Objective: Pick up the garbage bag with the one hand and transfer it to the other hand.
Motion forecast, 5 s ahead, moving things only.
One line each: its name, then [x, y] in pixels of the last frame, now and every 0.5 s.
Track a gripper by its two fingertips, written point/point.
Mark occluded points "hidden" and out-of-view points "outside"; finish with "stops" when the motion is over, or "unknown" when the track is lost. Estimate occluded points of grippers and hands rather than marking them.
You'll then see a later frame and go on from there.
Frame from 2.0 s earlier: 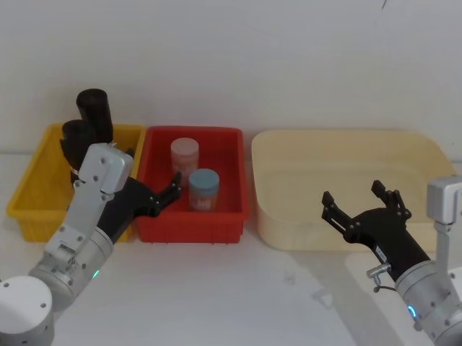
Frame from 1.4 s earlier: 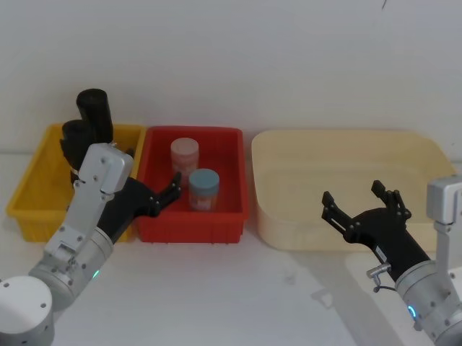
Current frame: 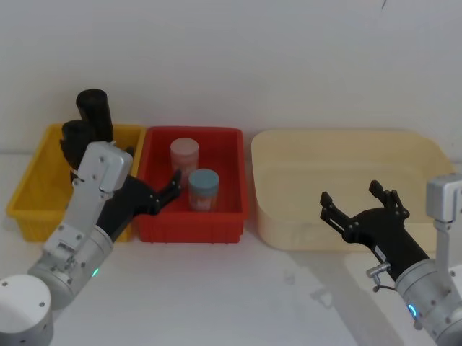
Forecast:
left gripper: [130, 150]/[178, 173] [95, 123]/[147, 153] [30, 114]/[82, 152] [24, 121]/[76, 151] [17, 128]/[70, 150] [19, 136]/[70, 153] [32, 141]/[79, 158] [43, 137]/[88, 155] [62, 127]/[103, 142] [70, 121]/[111, 134] [70, 119]/[111, 131]
right gripper: [325, 197]/[375, 185] [307, 191]/[352, 176] [270, 172]/[311, 153] [244, 163]/[284, 142] [218, 153]/[256, 131] [202, 153]/[240, 131] [196, 153]/[234, 132] [193, 154]/[229, 133] [192, 159]/[227, 139] [192, 164]/[226, 144] [192, 171]/[226, 150]

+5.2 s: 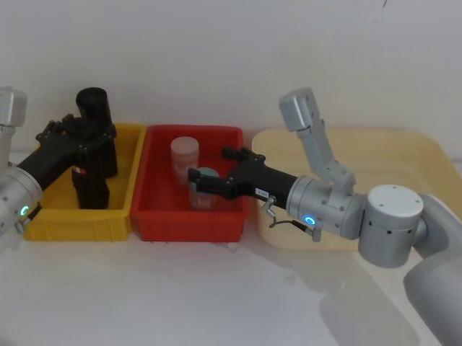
black garbage bag roll: [86, 164] [86, 164] [86, 164] [86, 164] [86, 164] [86, 164] [86, 164] [87, 164] [87, 163] [91, 159] [89, 134]
small jar with blue lid: [204, 190] [204, 190] [204, 190] [204, 190] [204, 190] [201, 190] [201, 191] [201, 191] [201, 191] [201, 188] [205, 167]
left gripper: [69, 118]/[111, 130] [69, 118]/[111, 130] [69, 118]/[111, 130] [69, 118]/[111, 130] [69, 118]/[111, 130] [69, 118]/[111, 130] [74, 119]/[107, 129] [79, 120]/[103, 128] [81, 120]/[101, 127] [83, 115]/[102, 122] [81, 87]/[99, 94]
right gripper: [192, 174]/[226, 152] [189, 177]/[222, 153] [186, 183]/[218, 159] [183, 187]/[214, 163] [184, 191]/[212, 169] [186, 192]/[209, 173] [186, 192]/[209, 173] [186, 192]/[209, 174] [186, 192]/[209, 174] [185, 188]/[209, 170] [189, 164]/[214, 145]

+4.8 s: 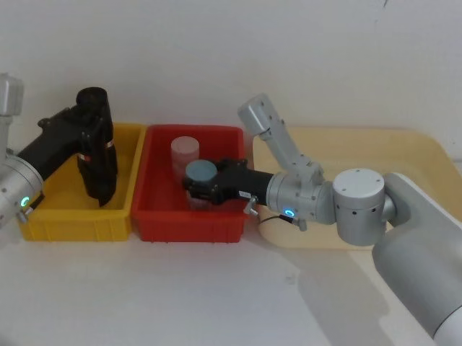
black garbage bag roll: [93, 153] [84, 105] [100, 68] [150, 61] [218, 70] [272, 76] [295, 79] [300, 80] stops
small jar with blue lid: [201, 185] [212, 141] [263, 108] [309, 120] [337, 125] [342, 149] [309, 185] stops
left gripper: [84, 107]/[103, 114] [76, 57]/[94, 64] [86, 12]/[105, 19] [137, 1]/[154, 9] [211, 12]/[227, 17] [270, 19]/[284, 25] [296, 22]/[309, 27] [301, 23]/[314, 28] stops
right gripper: [185, 182]/[209, 164] [196, 137]/[220, 116] [247, 106]/[274, 84] [292, 118]/[320, 96] [320, 123]/[350, 100] [331, 130]/[361, 110] [330, 136]/[369, 112] [319, 137]/[355, 108] [300, 135]/[333, 102] [294, 130]/[325, 96] [297, 122]/[329, 88]

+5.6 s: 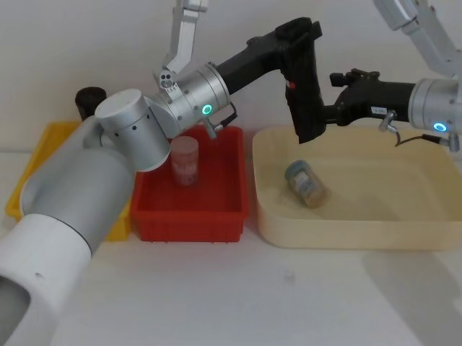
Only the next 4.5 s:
black garbage bag roll: [302, 81] [302, 81] [302, 81] [301, 80] [300, 80] [299, 80] [307, 77] [343, 69] [360, 113] [385, 170]
left gripper: [304, 23]/[318, 29] [304, 23]/[318, 29] [304, 23]/[318, 29] [304, 23]/[318, 29] [303, 23]/[319, 29] [301, 24]/[321, 29] [293, 25]/[326, 30] stops
right gripper: [300, 112]/[334, 79] [290, 105]/[323, 76] [276, 105]/[308, 76] [276, 102]/[300, 80] [276, 99]/[295, 82] [275, 99]/[294, 82] [283, 95]/[302, 79] [319, 85]/[340, 70] [344, 85]/[373, 71] [350, 90]/[391, 73]

